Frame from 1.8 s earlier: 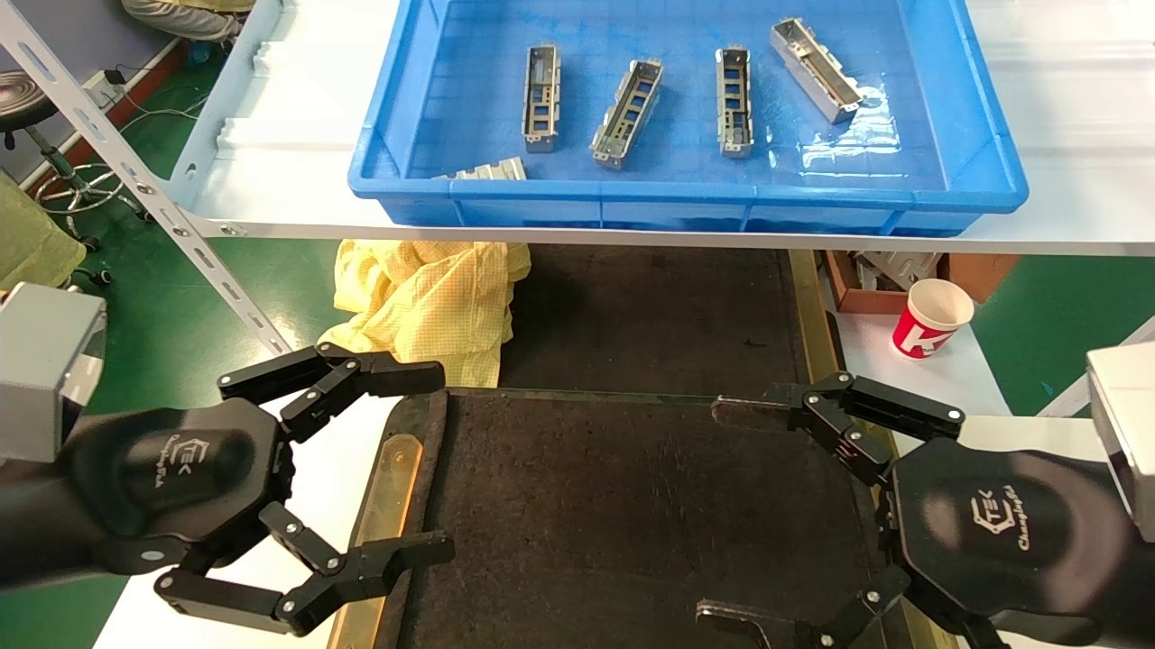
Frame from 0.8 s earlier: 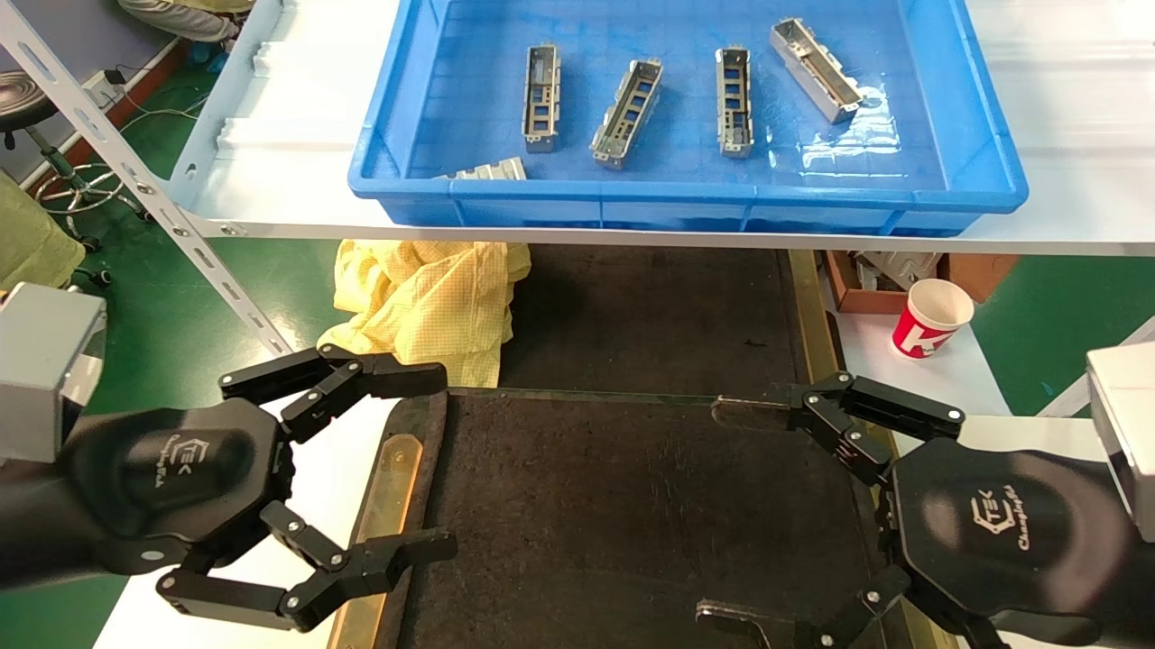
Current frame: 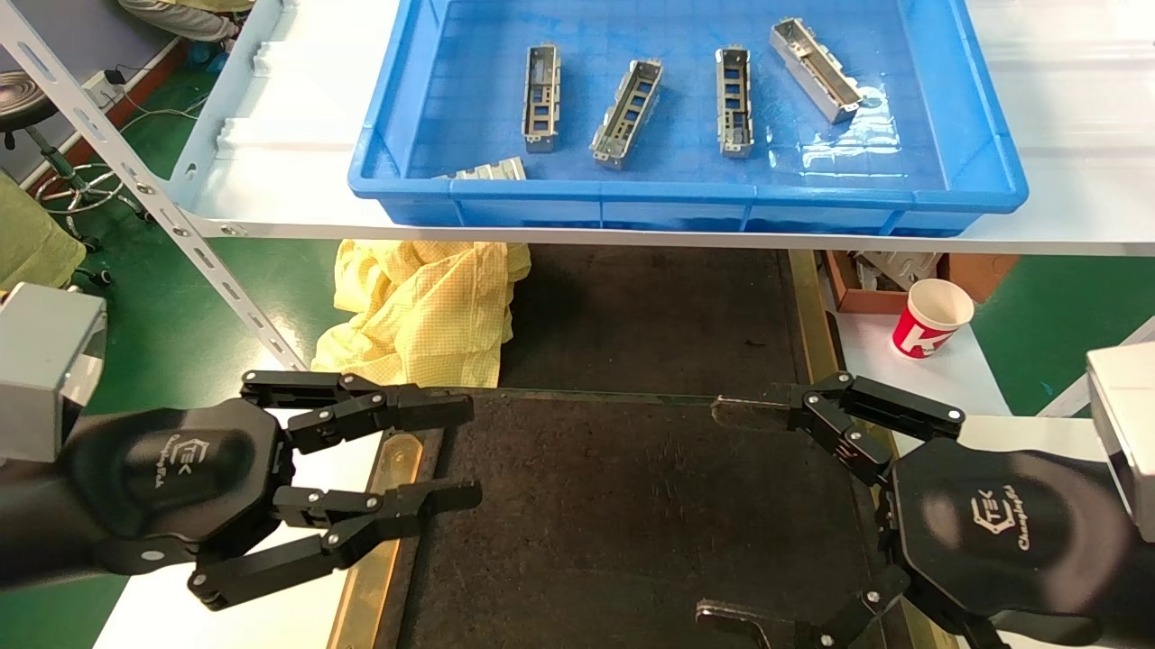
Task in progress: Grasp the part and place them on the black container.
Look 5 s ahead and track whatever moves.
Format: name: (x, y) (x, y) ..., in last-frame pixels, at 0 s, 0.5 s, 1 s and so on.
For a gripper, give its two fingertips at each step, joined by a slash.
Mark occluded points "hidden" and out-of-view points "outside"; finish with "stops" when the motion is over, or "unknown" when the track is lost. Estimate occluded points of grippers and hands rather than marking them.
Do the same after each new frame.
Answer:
grey slotted metal part: (733, 101) (733, 101) (733, 101) (733, 101) (733, 101) (733, 101) (733, 101) (730, 102) (728, 104) (725, 88) (728, 54)
left gripper: (471, 407)/(478, 492) (475, 431)/(478, 466) (476, 440)/(478, 456) (476, 432)/(479, 464) (475, 420)/(480, 478) (462, 396)/(469, 511) (446, 377)/(455, 543) stops
right gripper: (713, 411)/(698, 615) (713, 411)/(698, 615) (713, 411)/(698, 615) (735, 260)/(699, 416) (771, 9)/(700, 85) (766, 25)/(692, 76) (763, 61)/(689, 106) (750, 71)/(689, 108) (736, 81)/(689, 109) (730, 71)/(694, 90) (730, 33)/(700, 54)

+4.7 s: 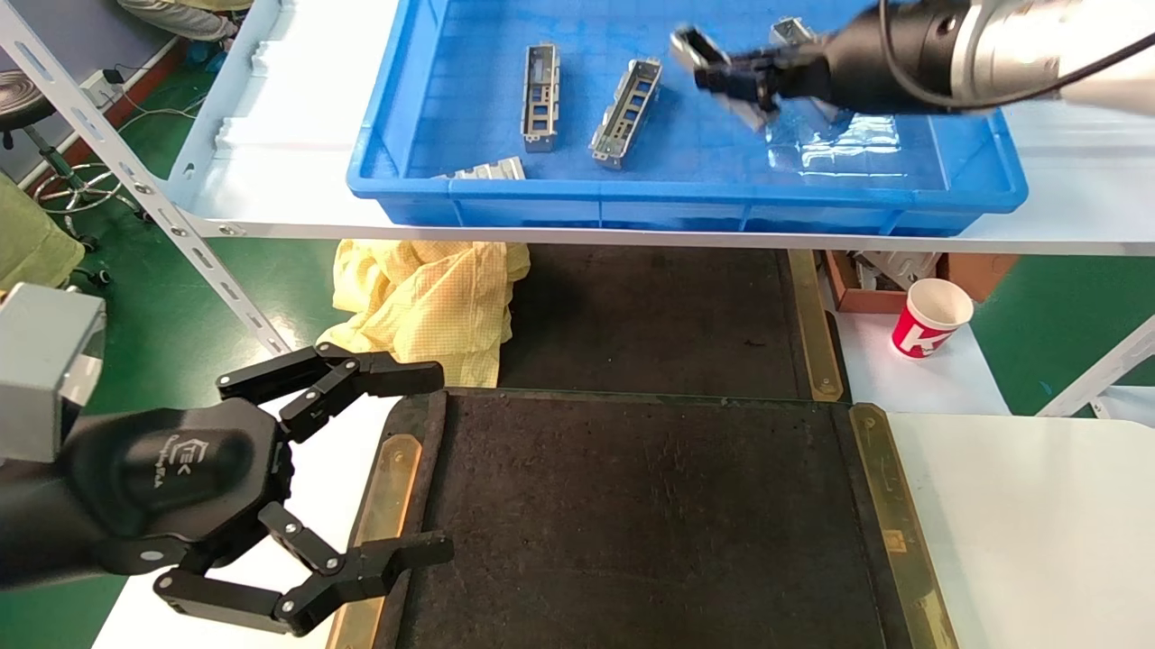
grey slotted metal part: (724, 77) (731, 38) (722, 108) (681, 285) (635, 378) (587, 417) (539, 455) (513, 464) (505, 456) (499, 453) (495, 463)
right gripper: (729, 61)/(697, 77) (731, 14)/(702, 38) (718, 83)/(697, 123) (664, 261)/(655, 307) (615, 356)/(610, 401) (569, 396)/(563, 436) (524, 436)/(515, 471) (504, 447)/(493, 478) (499, 439)/(487, 470) (494, 437)/(482, 467) (490, 448)/(481, 479)

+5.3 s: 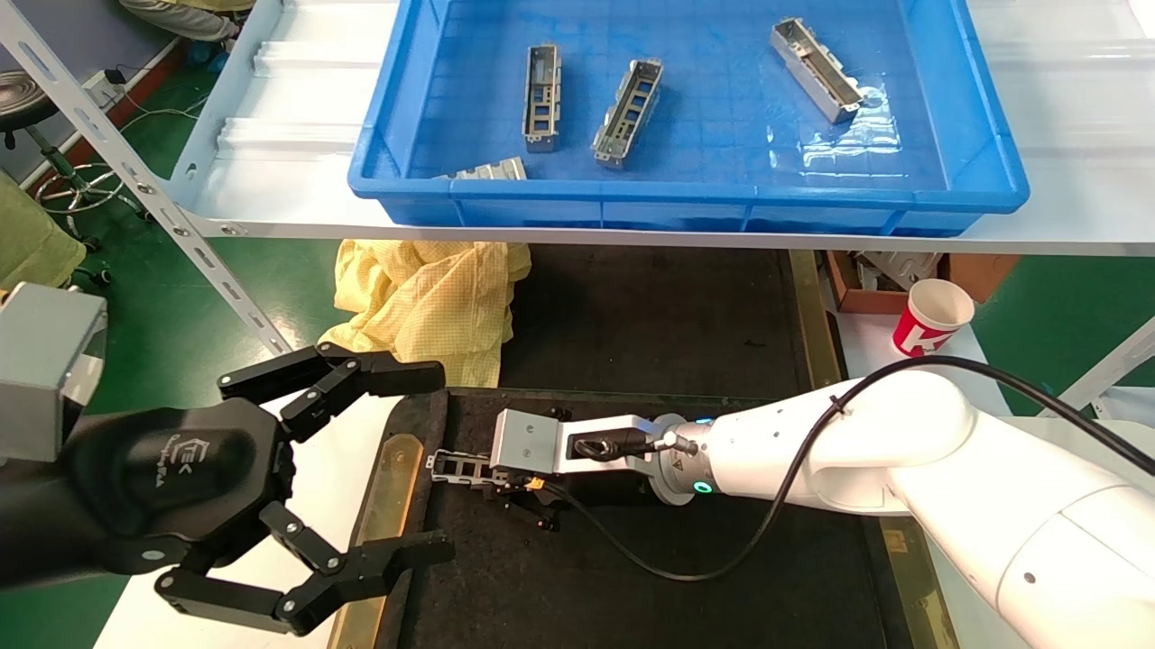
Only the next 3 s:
right gripper: (487, 454)/(480, 485) (494, 431)/(475, 485) (496, 402)/(479, 485) (501, 379)/(485, 485) (525, 369)/(499, 483) (578, 363)/(538, 491) (650, 371)/(621, 529)

